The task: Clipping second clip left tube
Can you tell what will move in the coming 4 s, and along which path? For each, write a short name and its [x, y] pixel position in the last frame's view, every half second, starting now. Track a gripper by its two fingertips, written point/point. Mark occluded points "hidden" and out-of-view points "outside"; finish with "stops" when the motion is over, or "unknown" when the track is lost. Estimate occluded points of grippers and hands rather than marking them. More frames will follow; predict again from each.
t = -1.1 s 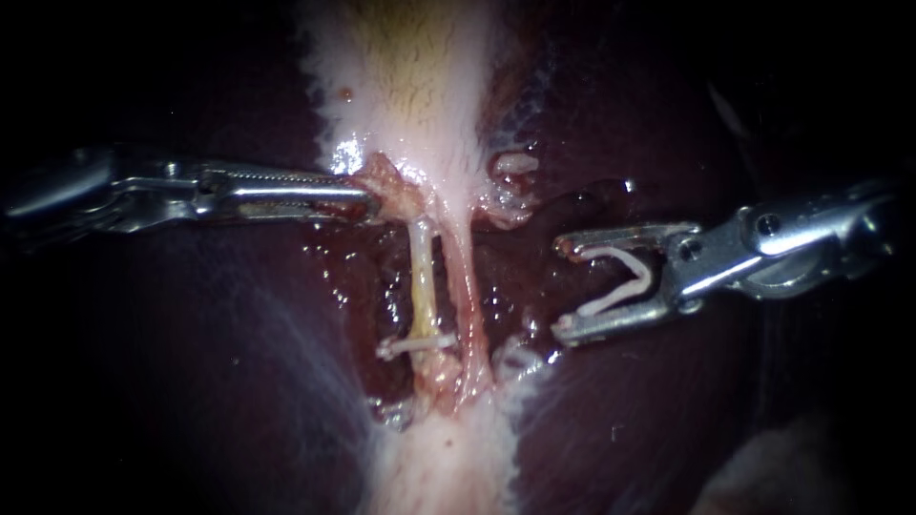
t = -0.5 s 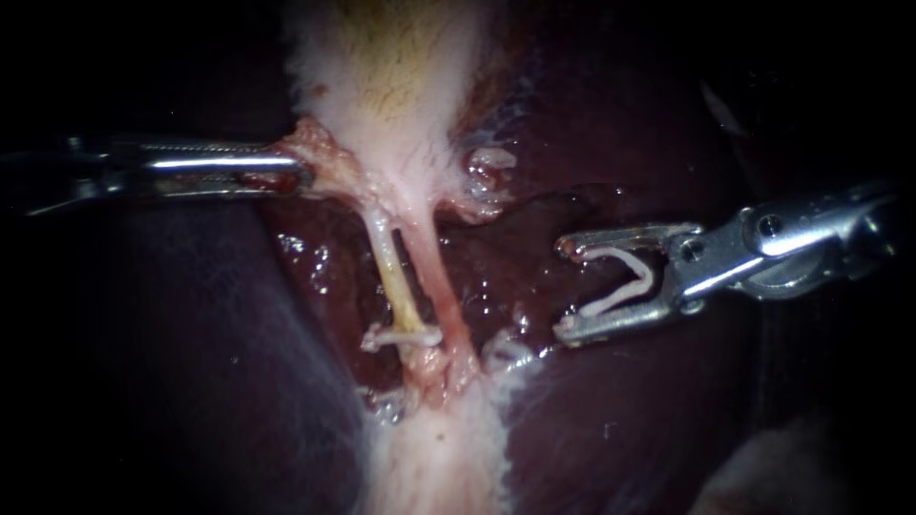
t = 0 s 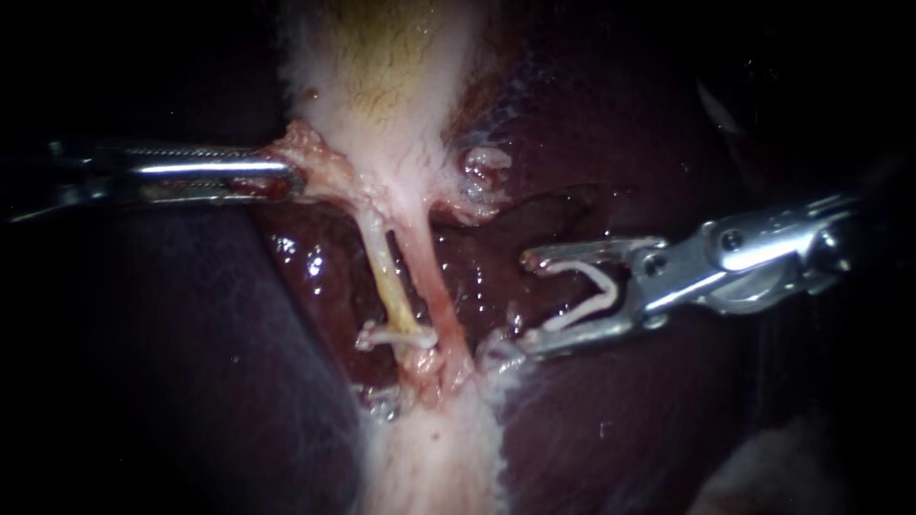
white surgical clip: [578, 298] [500, 309] [460, 315] [432, 318] [406, 335] [387, 368] [380, 392] stops
closed white surgical clip: [396, 336] [396, 338] [395, 339] [395, 339] [393, 343] [383, 366] [374, 392] hidden hidden
yellowish tube: [388, 282] [388, 283] [388, 283] [388, 283] [386, 286] [379, 302] [375, 321] [379, 322] [382, 323]
right gripper: [522, 259]/[515, 351] [451, 274]/[441, 356] [416, 284]/[405, 359] [395, 288]/[382, 358] [369, 308]/[358, 378] [345, 342]/[338, 415] [328, 371]/[326, 439] [328, 380]/[328, 428] [328, 388]/[330, 416]

